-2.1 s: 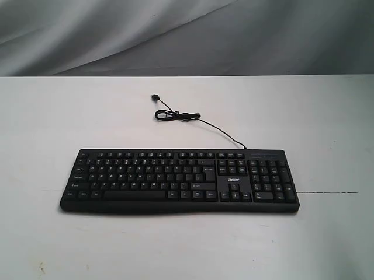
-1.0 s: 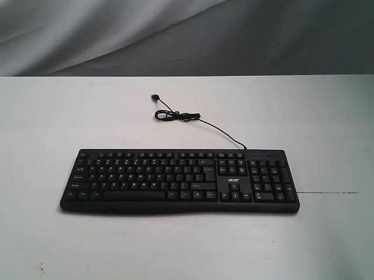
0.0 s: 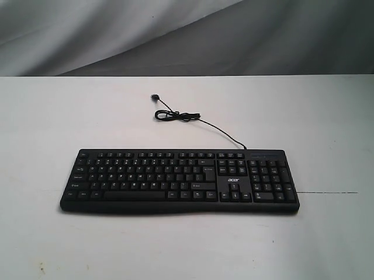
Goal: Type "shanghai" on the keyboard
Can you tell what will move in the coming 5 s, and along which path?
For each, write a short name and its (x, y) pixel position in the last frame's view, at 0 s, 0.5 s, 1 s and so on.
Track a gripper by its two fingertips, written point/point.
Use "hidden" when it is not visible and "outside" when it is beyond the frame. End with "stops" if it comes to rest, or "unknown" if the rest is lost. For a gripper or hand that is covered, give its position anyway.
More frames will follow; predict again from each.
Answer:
robot's right gripper: outside (247, 144)/(247, 144) (132, 119)/(132, 119) (86, 157)/(86, 157) (94, 166)/(94, 166) (91, 169)/(91, 169) (94, 173)/(94, 173) (98, 178)/(98, 178) (103, 171)/(103, 171) (141, 172)/(141, 172) (138, 175)/(138, 175)

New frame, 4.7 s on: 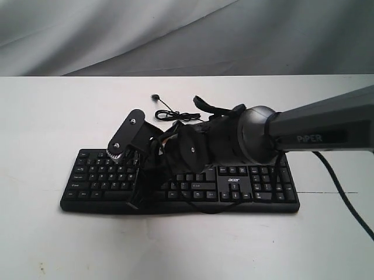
robot's right gripper: (140, 170)/(140, 170) (138, 176)/(138, 176) (138, 178)/(138, 178) (130, 163)/(130, 163) (81, 164)/(81, 164) (84, 177)/(84, 177) (89, 174)/(89, 174) (90, 176)/(90, 176) (105, 155)/(105, 155) (144, 174)/(144, 174) (141, 181)/(141, 181)

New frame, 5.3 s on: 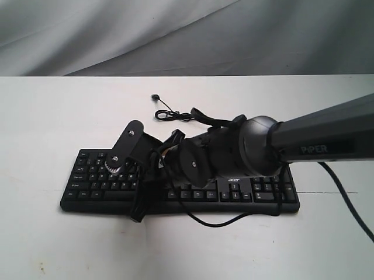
robot's right gripper: (140, 181)/(140, 181) (141, 184)/(141, 184) (121, 161)/(121, 161) (129, 172)/(129, 172) (129, 174)/(129, 174) (129, 170)/(129, 170) (136, 169)/(136, 169) (137, 170)/(137, 170) (139, 176)/(139, 176) (138, 175)/(138, 175) (108, 150)/(108, 150)

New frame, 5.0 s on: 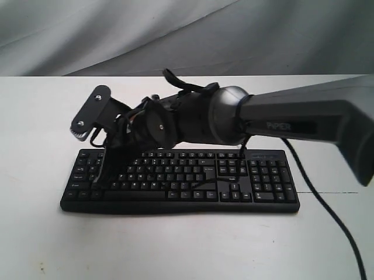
robot's right gripper: (108, 150)/(108, 150) (80, 164)/(80, 164) (85, 176)/(85, 176) (86, 178)/(86, 178) (102, 152)/(102, 152) (158, 160)/(158, 160) (158, 162)/(158, 162) (155, 164)/(155, 164) (157, 169)/(157, 169) (153, 151)/(153, 151) (232, 139)/(232, 139)

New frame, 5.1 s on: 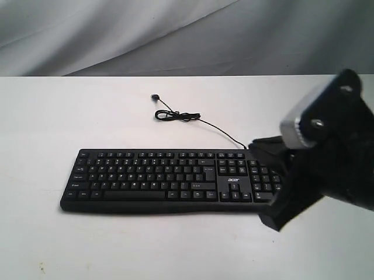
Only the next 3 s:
robot's right gripper: (252, 149)/(252, 149) (309, 145)/(309, 145) outside outside outside outside outside

